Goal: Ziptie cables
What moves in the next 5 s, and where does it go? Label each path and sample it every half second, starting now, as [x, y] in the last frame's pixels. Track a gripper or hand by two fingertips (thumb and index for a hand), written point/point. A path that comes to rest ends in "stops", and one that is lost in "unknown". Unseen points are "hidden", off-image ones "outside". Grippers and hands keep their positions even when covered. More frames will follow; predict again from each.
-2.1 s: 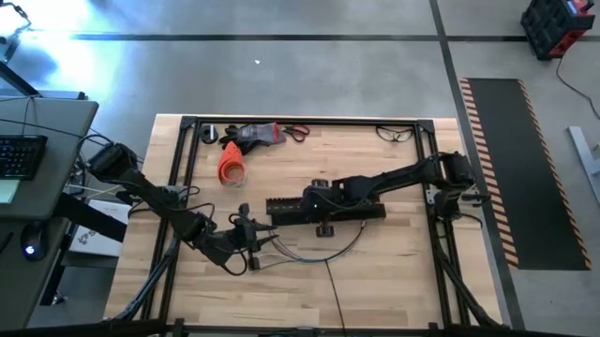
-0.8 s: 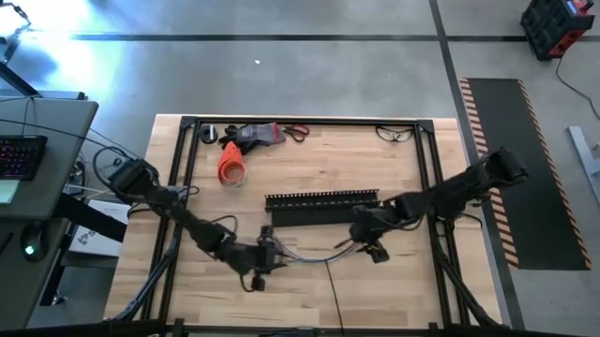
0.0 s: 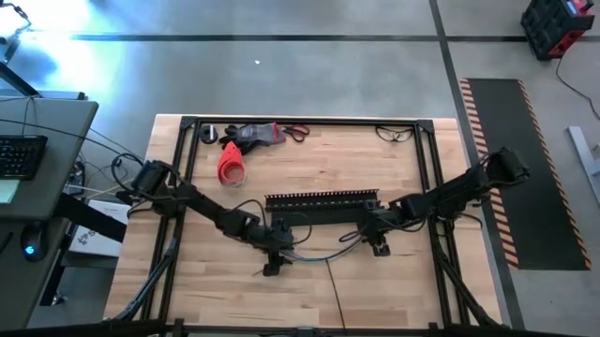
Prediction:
zip-tied cable bundle: [317, 256] [317, 256] [310, 243] [314, 242] [310, 201] [312, 198] [314, 201] stops
robot's left gripper: [290, 252]/[289, 264] [291, 251]/[291, 264] [293, 255]/[293, 268] [279, 264]/[279, 265] [260, 211]/[260, 211] [259, 200]/[259, 200] [260, 203]/[260, 203] [258, 205]/[259, 208] [253, 202]/[256, 211] [276, 227]/[278, 238] [286, 241]/[288, 251]
robot's right gripper: [364, 241]/[363, 231] [357, 243]/[357, 243] [345, 230]/[345, 230] [360, 221]/[360, 221] [356, 190]/[356, 190] [360, 190]/[360, 190] [364, 197]/[364, 197] [364, 198]/[365, 196] [358, 203]/[361, 189] [338, 239]/[338, 225] [325, 236]/[328, 224]

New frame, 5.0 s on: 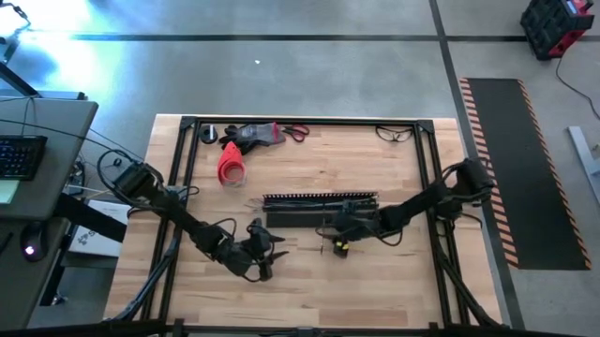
zip-tied cable bundle: [312, 205] [312, 216] [311, 218] [311, 218] [311, 205] stops
black slotted cable duct: [320, 202] [319, 215] [318, 217] [317, 217] [317, 203] stops
flat black duct cover: [324, 220] [323, 235] stops
robot's right gripper: [325, 236]/[328, 224] [321, 260]/[322, 247] [318, 256]/[318, 241] [328, 230]/[332, 217] [328, 206]/[332, 198] [321, 208]/[323, 199] [319, 245]/[319, 236] [316, 243]/[317, 223] [319, 247]/[321, 225] [318, 248]/[321, 230] [319, 247]/[321, 235]

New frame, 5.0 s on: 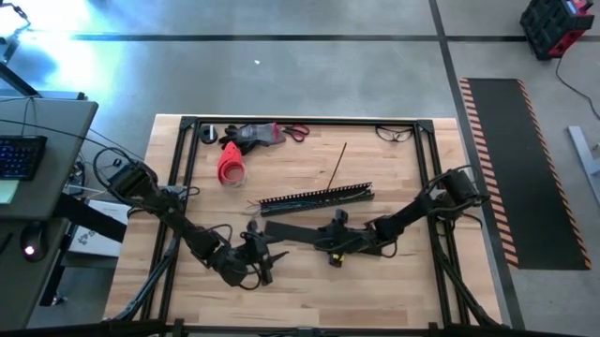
flat black duct cover: [323, 238] [323, 234] [316, 201] [313, 194] [314, 193] [314, 196] [315, 197] [316, 198] stops
robot's left gripper: [285, 241]/[288, 252] [271, 227]/[275, 239] [269, 197]/[271, 204] [269, 183]/[270, 185] [269, 190]/[269, 190] [269, 188]/[269, 188] [269, 189]/[269, 189] [270, 191]/[270, 191] [273, 202]/[273, 202] [276, 208]/[276, 208] [275, 210]/[275, 210]
robot's right gripper: [319, 247]/[321, 235] [318, 241]/[318, 228] [314, 199]/[311, 187] [309, 196]/[307, 184] [308, 196]/[306, 185] [309, 198]/[308, 186] [310, 199]/[308, 188] [311, 202]/[309, 190] [312, 202]/[310, 191] [316, 205]/[313, 194] [315, 210]/[312, 198]

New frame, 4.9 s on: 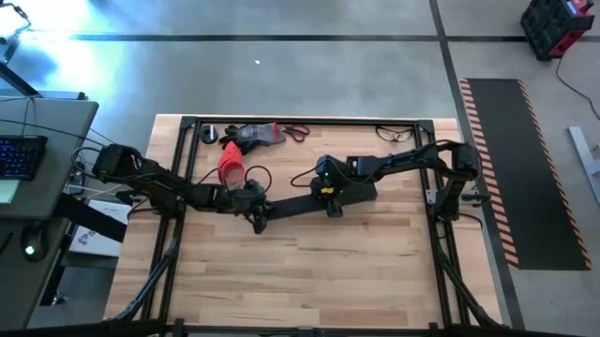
robot's left gripper: [275, 209]/[275, 209] [275, 210]/[275, 210] [275, 211]/[275, 211] [276, 211]/[276, 211] [276, 213]/[276, 213] [275, 213]/[275, 213] [269, 201]/[269, 201] [243, 202]/[243, 202] [255, 203]/[255, 203] [254, 205]/[254, 205] [259, 206]/[259, 206]
robot's right gripper: [315, 210]/[312, 198] [314, 212]/[310, 193] [329, 182]/[333, 163] [362, 191]/[362, 191] [362, 189]/[362, 189] [366, 187]/[366, 187] [362, 197]/[362, 197] [383, 200]/[383, 200] [371, 206]/[371, 206] stops

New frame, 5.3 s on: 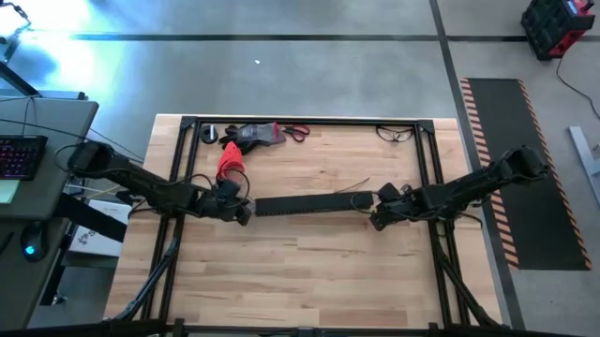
robot's left gripper: [249, 202]/[249, 202] [252, 201]/[252, 201] [249, 201]/[249, 201] [249, 200]/[249, 200] [244, 194]/[244, 194] [237, 190]/[237, 190] [233, 183]/[233, 183] [235, 177]/[235, 177] [237, 179]/[237, 179] [242, 186]/[242, 186] [242, 199]/[242, 199]
robot's right gripper: [377, 206]/[377, 206] [368, 198]/[368, 198] [370, 195]/[370, 195] [364, 200]/[364, 200] [369, 198]/[369, 198] [376, 197]/[376, 197] [398, 187]/[398, 187] [384, 197]/[384, 197] [380, 190]/[380, 190] stops

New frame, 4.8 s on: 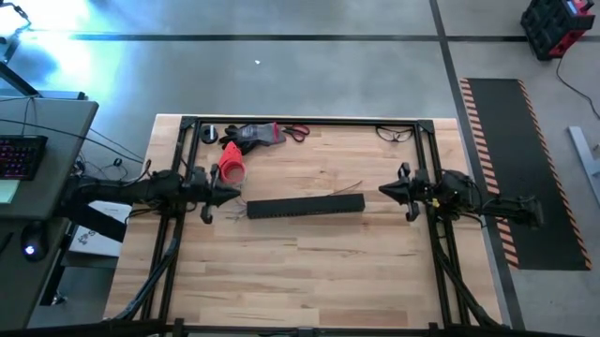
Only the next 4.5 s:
human hand: outside outside outside outside outside outside outside [1, 251]/[7, 240] [7, 244]/[21, 228] [7, 244]/[22, 227]

